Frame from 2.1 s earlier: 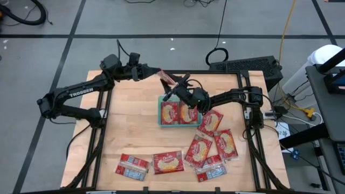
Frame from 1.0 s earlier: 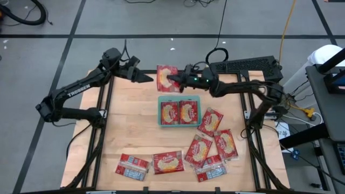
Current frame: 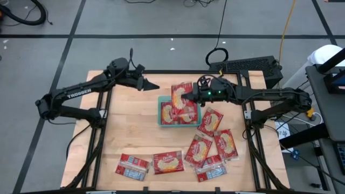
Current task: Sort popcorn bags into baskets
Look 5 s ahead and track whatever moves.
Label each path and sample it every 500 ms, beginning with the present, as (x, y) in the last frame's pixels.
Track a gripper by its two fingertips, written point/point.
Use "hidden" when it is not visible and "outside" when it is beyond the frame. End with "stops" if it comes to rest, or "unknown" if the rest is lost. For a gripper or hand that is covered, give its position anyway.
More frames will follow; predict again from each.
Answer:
red popcorn bag: (183, 99) (182, 97) (182, 89) (182, 87) (180, 88) (180, 89) (179, 85) (178, 84) (178, 87) (173, 103) (176, 104)
robot's left gripper: (159, 87)/(159, 87) (164, 90)/(165, 90) (174, 92)/(175, 91) (177, 91)/(177, 91) (175, 91)/(175, 91) (175, 91)/(175, 91) (173, 86)/(172, 86) (173, 85)/(172, 85) (166, 90)/(167, 92) (148, 92)/(151, 95) (146, 97)/(150, 99)
robot's right gripper: (181, 96)/(181, 96) (181, 96)/(181, 96) (181, 87)/(181, 87) (181, 84)/(181, 84) (181, 85)/(182, 86) (181, 87)/(182, 88) (182, 85)/(184, 86) (182, 85)/(183, 86) (183, 89)/(184, 89) (177, 103)/(177, 103) (183, 103)/(183, 103)

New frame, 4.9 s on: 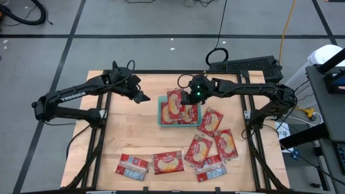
red popcorn bag: (176, 104) (175, 106) (172, 108) (170, 110) stops
robot's left gripper: (146, 97)/(150, 99) (146, 97)/(149, 99) (146, 98)/(149, 100) (145, 98)/(149, 100) (145, 98)/(148, 100) (142, 98)/(146, 101) (142, 101)/(145, 104) (140, 106)/(144, 108) stops
robot's right gripper: (180, 103)/(181, 103) (179, 105)/(179, 105) (173, 109)/(173, 109) (171, 111)/(171, 111) (171, 109)/(173, 110) (176, 110)/(178, 111) (174, 102)/(175, 102) (167, 106)/(167, 106) (173, 106)/(173, 106) (170, 113)/(170, 113) (167, 109)/(167, 109)

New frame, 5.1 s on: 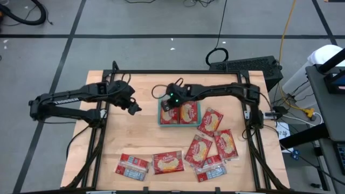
red popcorn bag: (132, 167) (132, 167) (132, 167) (132, 167) (136, 157) (140, 146) (143, 136) (144, 114) (149, 85) (158, 77) (160, 79)
robot's left gripper: (138, 107)/(141, 110) (129, 132)/(132, 136) (120, 150)/(122, 158) (122, 154)/(119, 164) (125, 154)/(122, 160) (128, 152)/(128, 152) (134, 132)/(134, 132) (139, 113)/(139, 113) (142, 79)/(142, 79) (152, 72)/(152, 72) (156, 75)/(156, 75)
robot's right gripper: (167, 106)/(167, 106) (169, 98)/(169, 98) (171, 96)/(171, 96) (172, 96)/(172, 96) (170, 95)/(170, 95) (167, 93)/(167, 93) (165, 96)/(165, 96) (167, 95)/(167, 94) (163, 95)/(167, 87) (164, 82)/(168, 73) (165, 84)/(167, 81)

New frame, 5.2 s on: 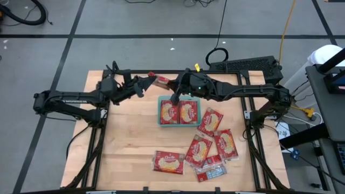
red popcorn bag: (160, 80) (165, 73) (167, 67) (169, 66) (171, 70) (164, 89) (158, 111) (158, 117) (157, 119) (157, 118) (167, 113)
robot's left gripper: (157, 78)/(157, 78) (147, 78)/(149, 81) (155, 82)/(157, 86) (161, 75)/(161, 79) (163, 76)/(163, 77) (153, 89)/(153, 90) (148, 111)/(148, 112) (147, 114)/(147, 115) (148, 116)/(148, 116) (148, 115)/(148, 116) (148, 99)/(151, 106)
robot's right gripper: (165, 82)/(165, 82) (171, 77)/(171, 76) (172, 70)/(172, 70) (175, 69)/(175, 69) (176, 76)/(176, 76) (194, 94)/(197, 92) (178, 99)/(180, 97) (159, 109)/(161, 105) (162, 114)/(162, 110) (159, 116)/(159, 115) (167, 110)/(167, 110)

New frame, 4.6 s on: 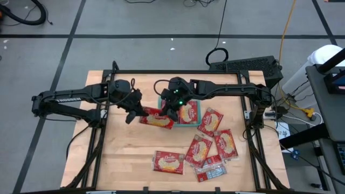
red popcorn bag: (157, 118) (169, 112) (181, 105) (188, 102) (188, 102) (188, 103) (190, 104) stops
robot's left gripper: (148, 114)/(148, 115) (147, 97)/(151, 104) (146, 95)/(150, 100) (146, 96)/(150, 100) (147, 96)/(150, 99) stops
robot's right gripper: (159, 116)/(159, 115) (170, 106)/(170, 106) (187, 96)/(187, 96) (192, 100)/(193, 101) (187, 100)/(188, 100) (192, 101)/(192, 102) (193, 101)/(193, 101) (195, 105)/(195, 105) (194, 108)/(194, 108) (194, 104)/(194, 105) (193, 104)/(195, 105)

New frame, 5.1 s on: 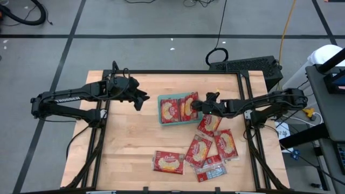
red popcorn bag: (169, 162) (169, 162) (169, 162) (169, 162) (169, 162) (169, 162) (170, 163) (170, 163) (169, 155) (168, 145) (164, 133)
robot's left gripper: (147, 94)/(149, 97) (147, 96)/(149, 99) (147, 96)/(149, 99) (144, 100)/(146, 103) (144, 121)/(147, 126) (153, 142)/(156, 152) (158, 151)/(159, 158) (158, 151)/(158, 157) (159, 149)/(159, 149) (157, 135)/(157, 135) (153, 121)/(153, 121)
robot's right gripper: (193, 105)/(195, 105) (196, 94)/(198, 94) (191, 104)/(192, 104) (192, 100)/(192, 100) (202, 104)/(202, 104) (205, 107)/(206, 107) (208, 113)/(209, 112) (209, 114)/(209, 114) (202, 112)/(202, 112) (191, 129)/(191, 128) (169, 124)/(171, 122)

